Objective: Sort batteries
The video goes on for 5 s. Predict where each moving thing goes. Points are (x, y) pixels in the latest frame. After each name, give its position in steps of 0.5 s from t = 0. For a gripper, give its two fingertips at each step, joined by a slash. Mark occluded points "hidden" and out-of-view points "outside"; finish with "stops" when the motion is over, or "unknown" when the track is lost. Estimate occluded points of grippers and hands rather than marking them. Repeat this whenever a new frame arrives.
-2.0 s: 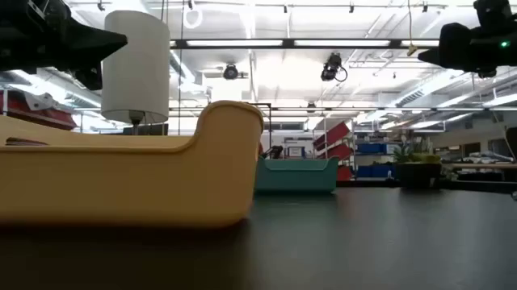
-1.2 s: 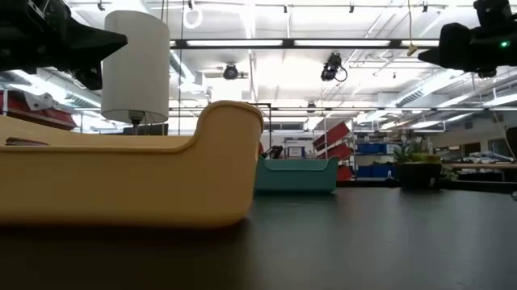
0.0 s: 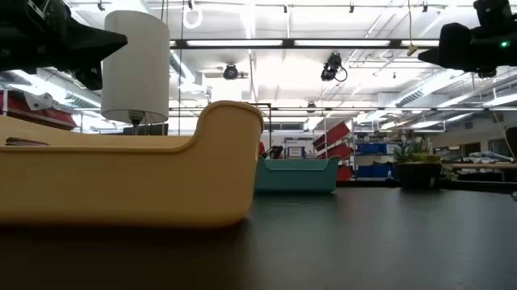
left gripper: (127, 38)/(127, 43) (127, 32)/(128, 37) (127, 30)/(128, 35) (127, 30)/(128, 35) (128, 38)/(129, 42) (130, 42)/(130, 47) (131, 47)/(131, 52) (132, 48)/(132, 53) (131, 41)/(131, 46) (130, 41)/(131, 47) (131, 49)/(132, 54)
right gripper: (418, 55)/(418, 58) (418, 55)/(418, 58) (418, 55)/(418, 58) (417, 51)/(417, 55) (411, 34)/(410, 39) (412, 12)/(410, 18) (407, 10)/(403, 16) (386, 30)/(384, 37) (392, 78)/(393, 82) (450, 117)/(455, 118) (500, 135)/(505, 135)

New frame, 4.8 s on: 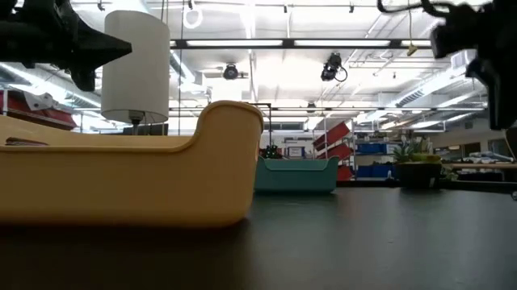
dark cylindrical battery: (515, 196) (515, 196) (515, 196) (515, 196) (515, 196) (515, 196) (515, 196) (514, 195) (512, 194) (513, 194) (471, 177)
left gripper: (131, 45)/(132, 51) (131, 54)/(132, 60) (131, 61)/(132, 67) (131, 66)/(131, 71) stops
right gripper: (494, 128)/(501, 129) (510, 144)/(512, 144) (515, 153)/(515, 153) (515, 171)/(515, 171) (515, 189)/(515, 188) (512, 199)/(515, 196) (506, 199)/(515, 195) (507, 198)/(515, 195) (513, 198)/(515, 195) (513, 198)/(515, 195) (468, 177)/(472, 174)

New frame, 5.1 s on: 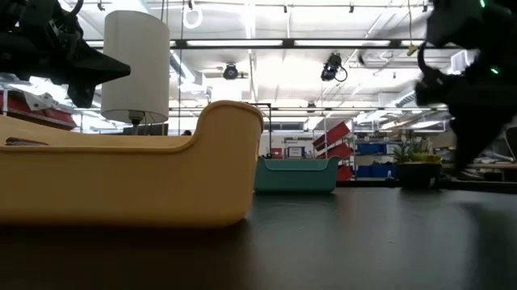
dark cylindrical battery: (460, 172) (350, 120) hidden hidden hidden hidden hidden hidden hidden hidden hidden
dark cylindrical battery: hidden hidden hidden hidden hidden hidden hidden hidden (509, 193) (444, 178) hidden
left gripper: (130, 68)/(130, 73) (130, 63)/(131, 69) (130, 63)/(131, 68) (130, 63)/(130, 69) (129, 59)/(131, 67) stops
right gripper: (456, 172)/(461, 169) (344, 114)/(349, 117) (289, 115)/(296, 121) (291, 110)/(299, 116) (408, 103)/(415, 103) (487, 145)/(499, 145) (515, 185)/(515, 184) (515, 195)/(515, 193) (512, 195)/(515, 193) (442, 176)/(447, 175) (375, 152)/(381, 153)

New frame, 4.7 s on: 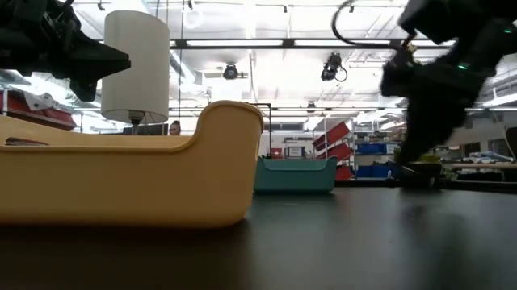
right gripper: (397, 163)/(402, 163) (361, 144)/(367, 147) (326, 126)/(333, 132) (291, 107)/(298, 116) (425, 90)/(429, 89) (515, 153)/(515, 151) outside outside outside outside outside

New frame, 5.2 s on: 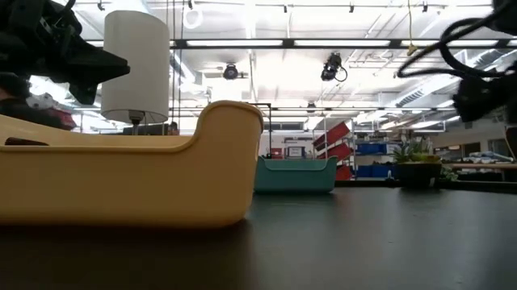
left gripper: (127, 61)/(130, 71) (128, 61)/(130, 71) (128, 62)/(130, 71) (128, 62)/(131, 71) (128, 63)/(131, 72) (128, 61)/(131, 70) (124, 53)/(128, 61) (119, 44)/(124, 52) (119, 42)/(123, 49) (120, 35)/(124, 42) (122, 25)/(126, 34)
right gripper: outside (363, 124)/(368, 126) (414, 134)/(418, 135) (465, 144)/(467, 144) (515, 155)/(515, 153) outside outside outside outside outside outside

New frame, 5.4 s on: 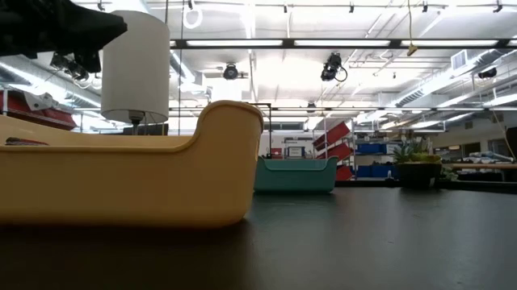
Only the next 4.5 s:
dark cylindrical battery: hidden hidden hidden hidden hidden hidden hidden hidden (513, 194) (330, 94)
right gripper: outside outside outside (329, 130)/(333, 133) (293, 131)/(302, 137) (392, 149)/(398, 152) (515, 169)/(515, 168) (515, 193)/(515, 191) (513, 193)/(515, 192) (324, 88)/(328, 90)

